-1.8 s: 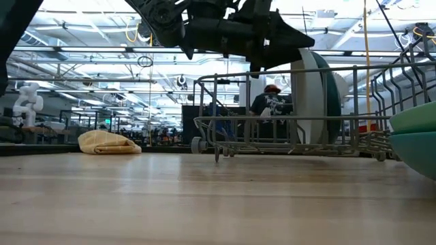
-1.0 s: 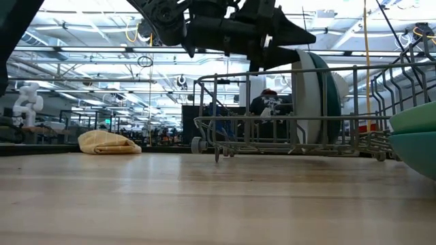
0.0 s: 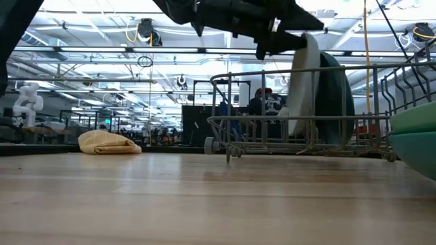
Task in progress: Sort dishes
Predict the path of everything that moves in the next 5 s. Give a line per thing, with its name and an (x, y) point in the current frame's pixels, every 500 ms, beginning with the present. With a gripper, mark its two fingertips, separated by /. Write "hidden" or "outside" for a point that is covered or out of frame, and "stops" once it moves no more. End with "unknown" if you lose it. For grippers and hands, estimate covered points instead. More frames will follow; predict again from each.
white plate: (303, 85) (303, 78) (303, 71) (303, 63) (314, 42) (324, 64) (333, 85) (326, 96) (327, 96) (343, 95) (349, 96)
dark teal plate: (334, 98) (335, 98) (336, 98) (337, 97) (341, 97) (345, 98) (349, 98) (347, 97) (347, 97) (366, 96) (369, 96)
gray wire dish rack: (331, 110) (332, 110) (334, 110) (335, 110) (339, 110) (344, 110) (348, 110) (350, 110) (350, 110) (366, 110) (369, 109)
robot's left gripper: (311, 44)/(322, 27) (313, 37)/(324, 19) (312, 41)/(314, 38) (320, 27)/(320, 26) outside (313, 7)/(313, 7) (326, 35)/(327, 32) (327, 53)/(331, 26) (345, 56)/(353, 25) (368, 52)/(378, 29) (373, 42)/(374, 41)

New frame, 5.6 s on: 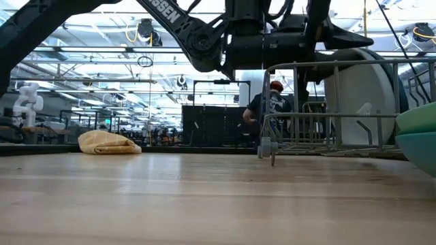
white plate: (359, 98) (354, 101) (351, 104) (337, 106) (349, 101) (353, 97) (358, 88) (356, 90) (354, 91) (352, 92) (349, 93)
dark teal plate: (374, 97) (369, 101) (367, 103) (364, 105) (370, 101) (371, 100) stops
robot's left gripper: (366, 55)/(373, 39) (359, 70)/(368, 49) (359, 81)/(369, 59) (334, 86)/(347, 69) (343, 66)/(357, 47) (348, 54)/(363, 33) (352, 39)/(367, 16) (352, 38)/(367, 18) (349, 39)/(362, 23) (342, 46)/(352, 31) (338, 51)/(347, 37)

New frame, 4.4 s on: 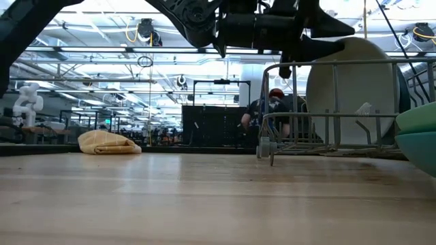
white plate: (352, 92) (349, 93) (329, 83) (341, 71) (357, 71) (368, 76) (373, 80) (359, 89) (356, 95) stops
robot's left gripper: (343, 46)/(353, 30) (338, 52)/(348, 37) (346, 38)/(347, 36) (354, 20)/(355, 19) (372, 10)/(372, 9) (375, 14)/(375, 14) (370, 43)/(370, 40) (354, 59)/(357, 49) (353, 63)/(356, 51) (357, 69)/(363, 44) (356, 76)/(361, 58)

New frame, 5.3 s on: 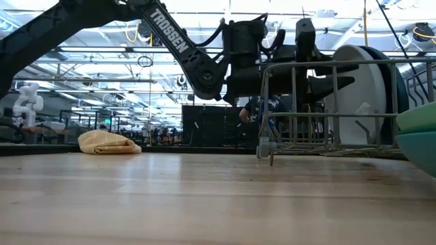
white plate: (356, 95) (355, 95) (354, 95) (354, 95) (354, 95) (354, 95) (354, 95) (354, 95) (354, 95) (354, 96) (335, 101)
dark teal plate: (373, 96) (373, 96) (371, 96) (371, 96) (371, 96) (371, 96) (371, 96) (371, 96) (371, 96) (372, 97) (348, 101)
gray wire dish rack: (375, 109) (375, 109) (373, 109) (373, 109) (373, 109) (373, 109) (373, 109) (373, 109) (372, 109) (371, 110) (349, 113)
light green plate: (428, 124) (428, 124) (428, 124) (428, 124) (428, 124) (428, 124) (428, 124) (431, 129) (429, 132) (413, 130) (361, 122)
dark green plate: (428, 139) (428, 139) (428, 139) (428, 139) (428, 139) (428, 139) (428, 139) (429, 139) (426, 139) (409, 140) (360, 139)
light blue plate: (428, 154) (428, 154) (428, 154) (428, 154) (428, 154) (428, 154) (428, 154) (429, 154) (426, 155) (407, 161) (358, 163)
robot's left gripper: (354, 78)/(358, 65) (352, 73)/(352, 72) (320, 46)/(320, 46) outside (428, 10)/outside outside outside outside outside (423, 122)/(423, 122) (299, 119)/(299, 119)

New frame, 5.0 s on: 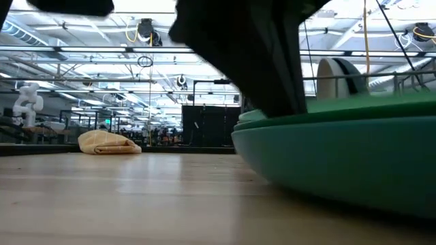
light green plate: (361, 122) (364, 88) (361, 108) (360, 116) (360, 116) (360, 116) (359, 116) (359, 115) (360, 104) (360, 99) (359, 105)
dark green plate: (360, 139) (360, 135) (360, 137) (360, 137) (360, 137) (360, 137) (359, 137) (359, 136) (360, 125) (360, 119) (358, 126)
light blue plate: (358, 163) (358, 163) (358, 163) (358, 163) (358, 163) (358, 163) (357, 163) (358, 162) (358, 151) (359, 145) (357, 156)
robot's left gripper: (299, 119)/(299, 119) (316, 76)/(316, 76) (335, 92)/(326, 96) (341, 90)/(332, 96) outside outside (434, 154)/outside outside outside outside outside

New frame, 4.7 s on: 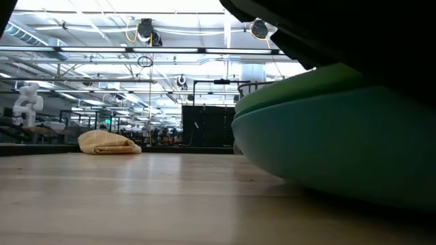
gray wire dish rack: (346, 114) (346, 114) (346, 114) hidden hidden hidden (346, 114) (343, 114) (337, 115) stops
light green plate: (360, 98) (358, 109) (358, 105) (358, 71) (358, 51) (359, 45) (361, 40) (340, 22) (308, 7) (277, 5) (268, 8)
dark green plate: (360, 118) (357, 131) (357, 129) (356, 96) (357, 86) (359, 98) (362, 109) (362, 114) stops
light blue plate: (359, 145) (356, 163) (356, 162) (356, 163) (358, 164) (360, 164) stops

